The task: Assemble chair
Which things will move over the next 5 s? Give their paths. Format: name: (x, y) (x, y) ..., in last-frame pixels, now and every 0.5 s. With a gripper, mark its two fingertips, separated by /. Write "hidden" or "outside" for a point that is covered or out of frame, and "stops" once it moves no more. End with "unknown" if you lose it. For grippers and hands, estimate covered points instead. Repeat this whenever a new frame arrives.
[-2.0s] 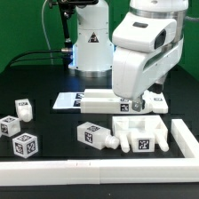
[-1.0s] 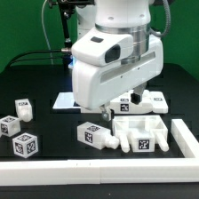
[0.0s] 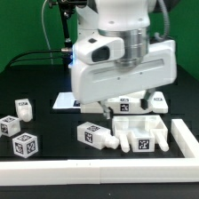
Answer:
white chair seat: (140, 132) (140, 132) (140, 132) (140, 132) (134, 133) (128, 134) (136, 131) (149, 129) (154, 128) (153, 127) (150, 125)
white threaded chair leg: (97, 136) (97, 136) (97, 136) (97, 136) (93, 136) (89, 137) (88, 138) stops
gripper: (110, 116)/(140, 108) (129, 118)/(161, 112) (129, 126)/(161, 120) (134, 130)/(165, 124) (133, 134)/(164, 128) (147, 132)/(150, 131) (141, 116)/(142, 115) (151, 116)/(153, 116) (156, 117)/(157, 116) (137, 117)/(137, 116) (130, 118)/(129, 117)

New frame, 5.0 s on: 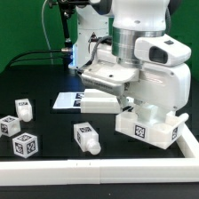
white chair seat: (150, 125) (149, 124) (151, 130) (155, 138) (158, 145) (161, 149) (159, 149) stops
gripper: (130, 118)/(129, 117) (124, 119)/(123, 118) (120, 125)/(118, 125) (127, 141)/(125, 140) (128, 142)/(126, 141) (130, 147)/(128, 146) (137, 145)/(121, 140) (120, 123)/(83, 109) (106, 134)/(80, 112) (104, 136)/(90, 112) (76, 134)/(88, 112)

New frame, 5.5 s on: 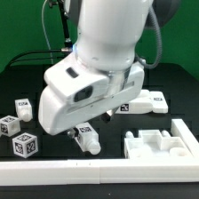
white threaded chair leg: (87, 138) (87, 138) (96, 128) (91, 128) (86, 127) (89, 131) stops
gripper: (75, 134)/(102, 121) (77, 145)/(103, 132) (87, 135)/(96, 127) (88, 131)/(90, 122) (94, 132)/(86, 124) (92, 134)/(76, 121) (89, 132)/(83, 108) (76, 133)/(84, 110) (60, 129)/(86, 113) (58, 124)/(92, 118) (60, 118)/(93, 121)

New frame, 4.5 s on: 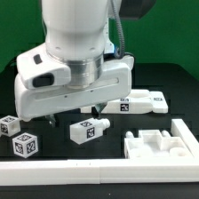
white threaded chair leg: (89, 131) (89, 131) (89, 131) (89, 131) (89, 129) (91, 127) (101, 100) (131, 92) (154, 93) (173, 101) (187, 108)
gripper: (58, 124)/(92, 118) (60, 118)/(93, 121) (68, 117)/(91, 129) (69, 117)/(92, 128) (74, 124)/(95, 137) (79, 128)/(92, 136) (94, 103)/(106, 106) (99, 104)/(112, 105) (137, 94)/(154, 93) (177, 102)/(196, 100) (166, 109)/(185, 109)

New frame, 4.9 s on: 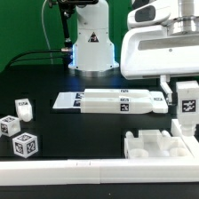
white threaded chair leg: (188, 107) (186, 114) (184, 121) (183, 128) (184, 130) (186, 131) (183, 132) (179, 131) (180, 131) (182, 132) (183, 132)
gripper: (178, 105)/(197, 104) (163, 116)/(182, 116) (173, 121)/(191, 121) (174, 126)/(192, 126) (173, 128)/(195, 128) (161, 121)/outside (158, 127)/outside (169, 128)/(189, 131) (173, 128)/(189, 134) (174, 126)/(182, 134) (167, 118)/outside

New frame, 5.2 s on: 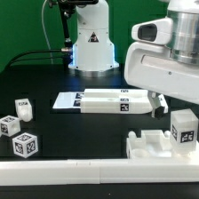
gripper: (164, 119)/outside (165, 122)/outside (175, 123)/(196, 126) (180, 121)/(194, 127) (180, 121)/(188, 127) (165, 116)/outside (169, 120)/outside (179, 121)/outside (180, 120)/(194, 126) (181, 119)/(190, 128) (172, 117)/outside

